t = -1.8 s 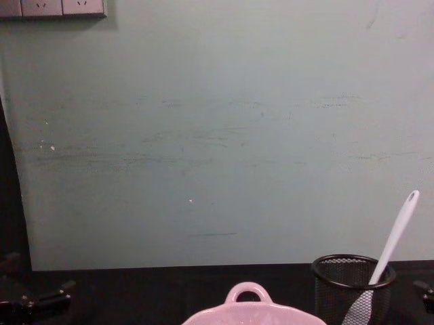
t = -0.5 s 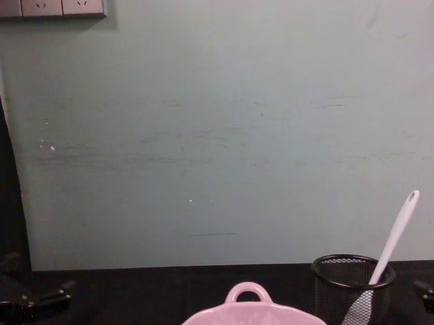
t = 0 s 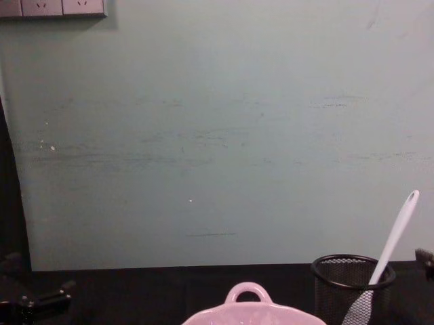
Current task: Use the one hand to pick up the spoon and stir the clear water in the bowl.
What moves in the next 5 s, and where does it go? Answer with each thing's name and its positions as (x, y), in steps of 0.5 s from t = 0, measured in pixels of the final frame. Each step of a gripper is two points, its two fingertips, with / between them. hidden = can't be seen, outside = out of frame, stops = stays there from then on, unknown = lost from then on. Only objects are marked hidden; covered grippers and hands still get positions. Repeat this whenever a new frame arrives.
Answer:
white silicone spatula spoon: (378, 272) (378, 272) (378, 272) (378, 272) (378, 272) (378, 272) (377, 263) (374, 232) (361, 178) (311, 175) (274, 249)
robot's right gripper: (421, 256)/outside (412, 208)/outside (390, 209)/outside (375, 208)/(419, 227) (378, 209)/(416, 225) (390, 214)/(407, 222) (397, 217)/(404, 220) (386, 174)/(393, 176) (378, 106)/(384, 105) (310, 110)/(316, 109) (272, 177)/(277, 175)

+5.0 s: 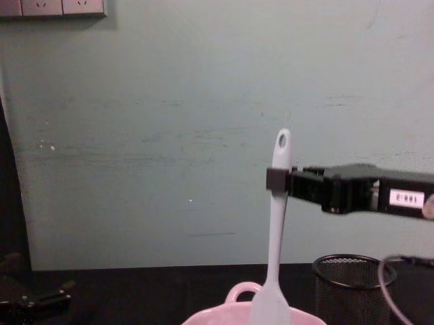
white silicone spatula spoon: (274, 249) (250, 273) (225, 296) (237, 269) (258, 276) (248, 290) (223, 286) (235, 271) (261, 280) (238, 291) (230, 274)
robot's right gripper: (272, 177)/(277, 175) (250, 225)/(255, 222) (215, 233)/(222, 230) (231, 214)/(238, 212) (264, 220)/(270, 218) (256, 228)/(261, 224) (213, 227)/(219, 222) (221, 217)/(227, 213) (260, 222)/(266, 217) (230, 230)/(236, 225) (215, 216)/(222, 212)

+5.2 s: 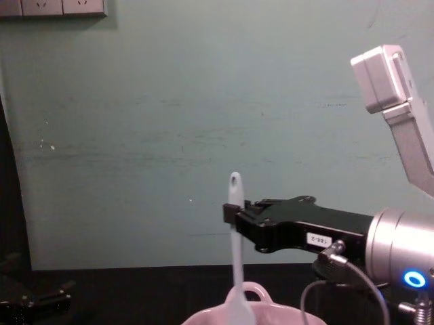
white silicone spatula spoon: (238, 261) (231, 269) (225, 278) (221, 279) (234, 273) (258, 277) (235, 294) (215, 286) (247, 270) (265, 280) (231, 292)
robot's right gripper: (229, 211)/(235, 207) (269, 214)/(276, 210) (242, 221)/(248, 217) (205, 215)/(212, 212) (227, 216)/(233, 212) (255, 223)/(262, 219) (223, 230)/(229, 225) (203, 223)/(210, 219) (241, 217)/(247, 213) (266, 225)/(272, 221) (223, 229)/(229, 225)

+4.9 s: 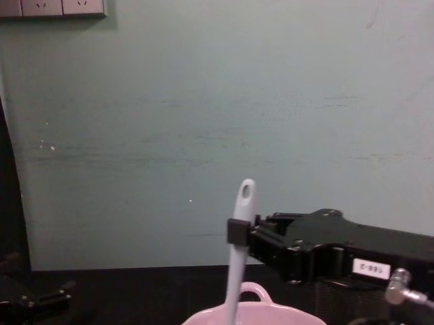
white silicone spatula spoon: (235, 293) (215, 288) (241, 275) (246, 276) (262, 240) (316, 187) (366, 176) (369, 208) (370, 237) (370, 256) (370, 266)
robot's right gripper: (233, 228)/(239, 224) (204, 232)/(211, 227) (231, 222)/(238, 218) (246, 224)/(252, 220) (261, 174)/(267, 171) (325, 123)/(332, 123) (390, 112)/(398, 114) (393, 147)/(400, 150) (390, 182)/(397, 185) (389, 201)/(397, 204) (389, 211)/(396, 214)

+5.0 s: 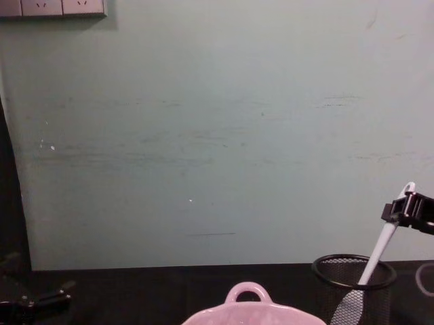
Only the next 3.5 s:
white silicone spatula spoon: (370, 266) (370, 268) (371, 270) (374, 272) stops
robot's right gripper: (389, 211)/(396, 214) (386, 217)/(394, 220) (378, 213)/(398, 222) (367, 208)/(410, 226) (376, 210)/(431, 225) (431, 209)/outside outside outside

